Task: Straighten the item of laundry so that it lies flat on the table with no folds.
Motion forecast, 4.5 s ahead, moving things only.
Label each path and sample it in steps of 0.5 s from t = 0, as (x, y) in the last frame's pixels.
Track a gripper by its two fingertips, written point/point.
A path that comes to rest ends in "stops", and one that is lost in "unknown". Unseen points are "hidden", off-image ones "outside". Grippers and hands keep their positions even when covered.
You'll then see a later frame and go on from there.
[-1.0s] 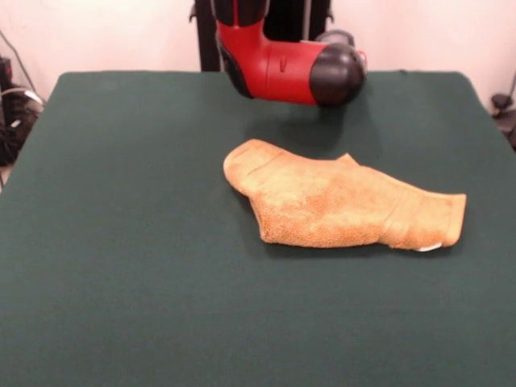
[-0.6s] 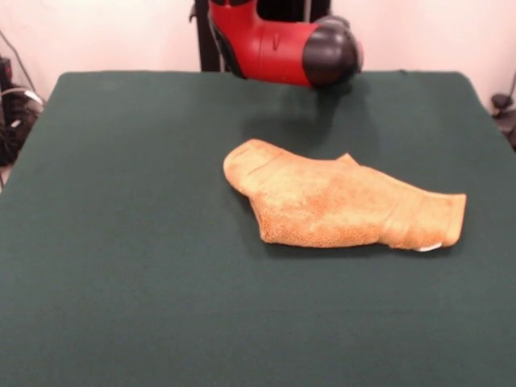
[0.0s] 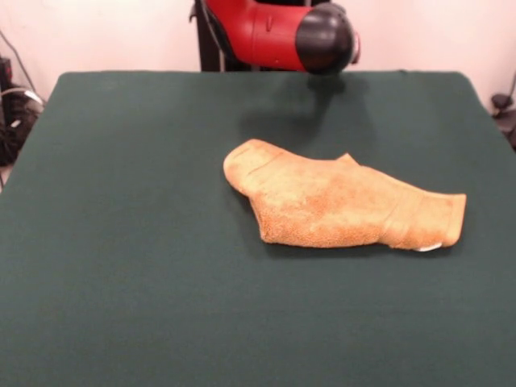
red robot gripper: (317, 60)/(343, 60) (315, 55)/(343, 55) (315, 45)/(343, 45) (309, 44)/(338, 42) (304, 89)/(334, 85) (311, 92)/(342, 88) (319, 97)/(352, 92) (321, 118)/(354, 111) (323, 126)/(356, 119) (324, 129)/(358, 122)

